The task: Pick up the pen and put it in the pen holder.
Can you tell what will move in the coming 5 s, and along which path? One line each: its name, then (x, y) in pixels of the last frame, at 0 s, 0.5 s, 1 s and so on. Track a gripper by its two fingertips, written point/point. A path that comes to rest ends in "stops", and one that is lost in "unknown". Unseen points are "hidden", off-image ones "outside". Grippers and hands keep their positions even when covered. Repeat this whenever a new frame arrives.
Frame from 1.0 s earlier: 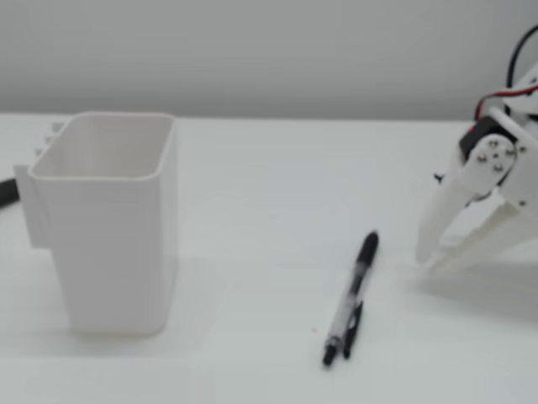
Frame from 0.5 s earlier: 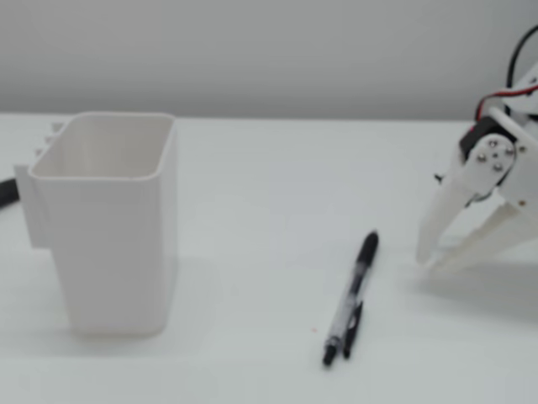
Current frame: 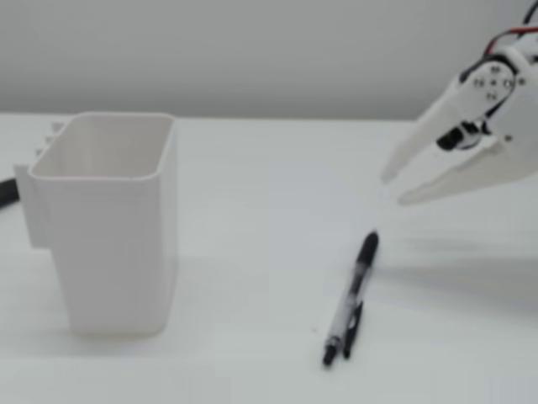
black and clear pen: (352, 298) (352, 298) (351, 298) (350, 298) (337, 261) (312, 196) hidden (67, 40) (72, 134) (126, 206) (116, 229)
white robot gripper: (384, 181)/(399, 201) (324, 162)/(383, 196) (323, 227)/(377, 246) (322, 291)/(371, 296) (327, 260)/(351, 264) (305, 196)/(324, 203) outside outside (0, 70)/(15, 97) (9, 38)/(42, 80) (29, 0)/(77, 35)

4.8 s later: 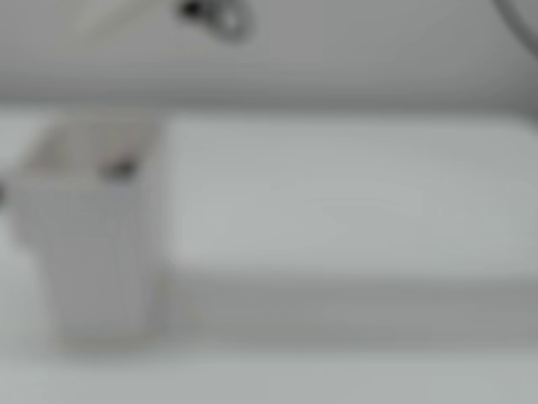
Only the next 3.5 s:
white robot gripper: (29, 0)/(77, 35) outside outside (384, 189)/(444, 236) (403, 252)/(448, 280) (434, 273)/(445, 282) (432, 271)/(445, 280) (431, 270)/(444, 279)

